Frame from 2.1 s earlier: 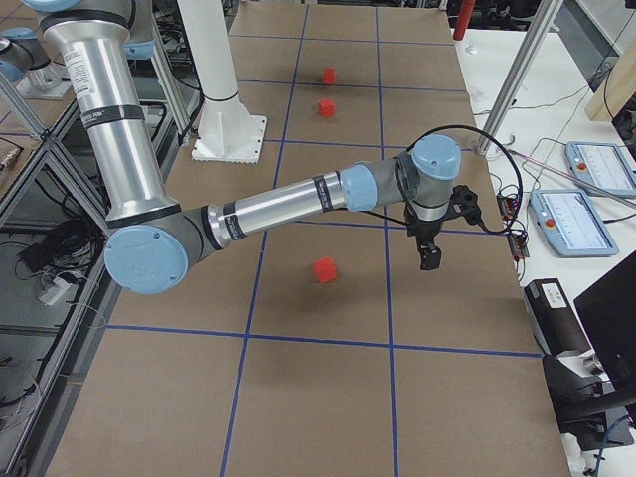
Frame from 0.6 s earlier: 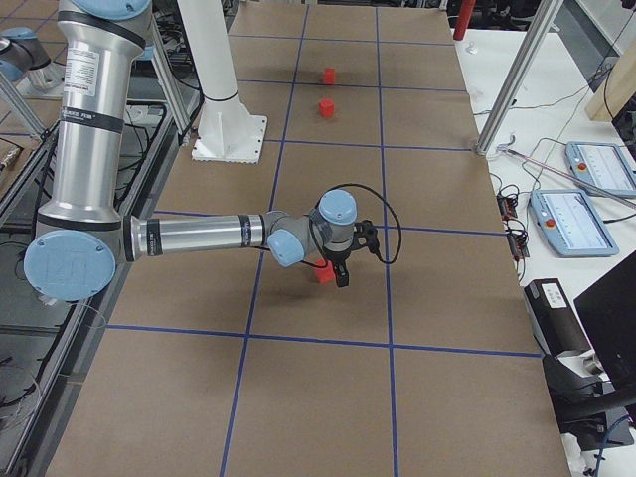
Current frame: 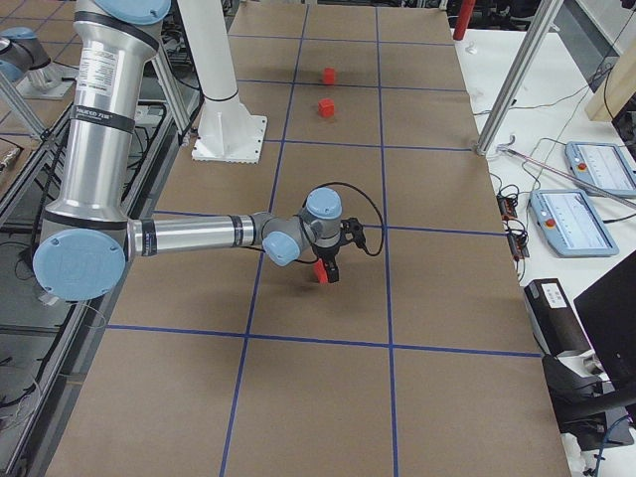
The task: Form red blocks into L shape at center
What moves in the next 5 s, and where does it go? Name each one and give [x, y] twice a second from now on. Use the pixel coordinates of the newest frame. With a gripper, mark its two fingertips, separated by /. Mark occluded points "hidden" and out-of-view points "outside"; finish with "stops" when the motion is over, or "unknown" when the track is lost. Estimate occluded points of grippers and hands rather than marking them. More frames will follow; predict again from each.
red block: [324, 270] [324, 270] [327, 252] [337, 197] [345, 147] [340, 143] [335, 139] [331, 137] stops
robot's left gripper: outside/[347, 1] outside/[347, 1] outside/[347, 1] outside/[347, 1] outside/[348, 1] outside/[349, 1] outside/[349, 1] outside/[349, 1] outside/[349, 1] outside/[349, 2] [351, 16]/[356, 18]
robot's right gripper: [322, 254]/[330, 279] [320, 256]/[329, 279] [323, 252]/[328, 265] [345, 194]/[348, 206] [345, 138]/[344, 149] [339, 128]/[337, 137] [334, 130]/[331, 139] [331, 132]/[329, 141] [330, 133]/[328, 142] [330, 131]/[328, 141] [325, 121]/[323, 137]

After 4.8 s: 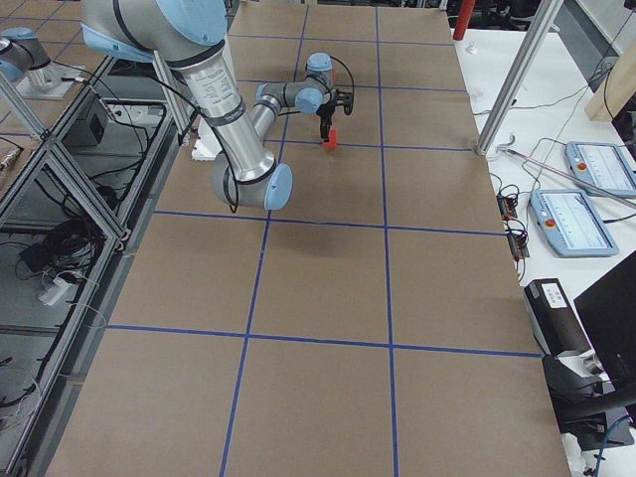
robot's left gripper: [350, 3]/[351, 7] [349, 33]/[356, 35] [336, 61]/[345, 65] [323, 87]/[333, 96] [319, 98]/[329, 108] [320, 101]/[329, 111] [323, 106]/[328, 112] [339, 113]/[341, 120] [352, 126]/[352, 133] [353, 133]/[353, 141] [349, 135]/[348, 143]
robot's right gripper: [328, 125]/[326, 141] [329, 117]/[327, 135] [346, 126]/[345, 145] [355, 142]/[357, 160] [356, 148]/[358, 166] stops

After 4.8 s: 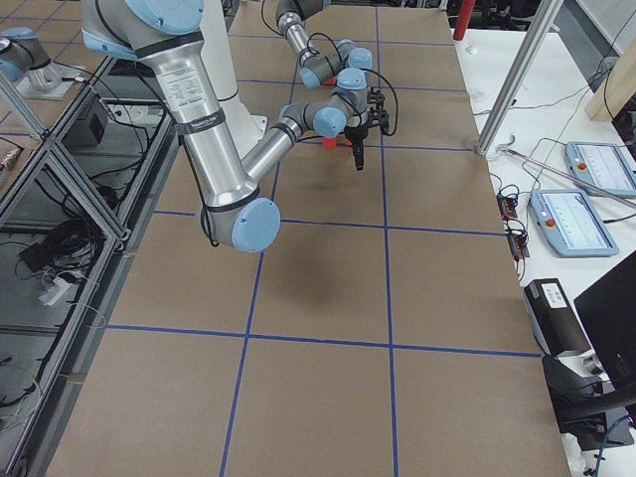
red block: [351, 137] [348, 138] [346, 138] [343, 139] [341, 140] stops
robot's left gripper: [352, 134]/[351, 141] [347, 136]/[346, 143] [345, 134]/[344, 142] [343, 135]/[342, 143] [341, 135]/[340, 143] [340, 136]/[338, 144] [338, 137]/[337, 145] [338, 137]/[337, 145] [339, 129]/[336, 141] [329, 98]/[326, 110] [326, 69]/[323, 80]

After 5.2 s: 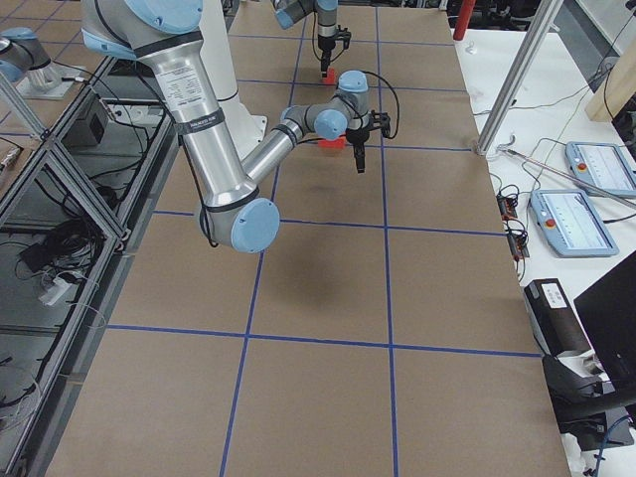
robot's left gripper: [326, 64]/[323, 75] [327, 63]/[323, 75] [328, 67]/[323, 78] [329, 71]/[325, 81] [329, 74]/[327, 80] [338, 76]/[340, 83] [345, 93]/[354, 98] [340, 110]/[351, 113] [336, 120]/[348, 123] [335, 124]/[347, 126] [333, 126]/[345, 128]

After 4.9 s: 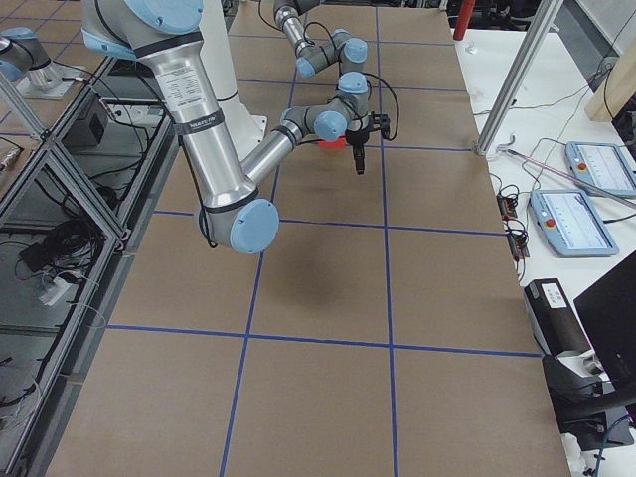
robot's left gripper: [333, 125]/[345, 128] [332, 126]/[344, 129] [331, 129]/[343, 131] [330, 130]/[342, 132] [328, 128]/[344, 132] [326, 125]/[347, 129] [316, 99]/[335, 104] [319, 75]/[334, 82] [333, 45]/[342, 52] [345, 20]/[349, 28] [348, 16]/[350, 23]
robot's right gripper: [358, 154]/[360, 172] [358, 156]/[360, 174] [358, 157]/[360, 175] [358, 157]/[360, 176] [358, 158]/[359, 176] [357, 159]/[359, 177] [358, 161]/[359, 179] [361, 175]/[362, 195] [366, 206]/[367, 230] [371, 261]/[376, 290] [374, 274]/[379, 306]

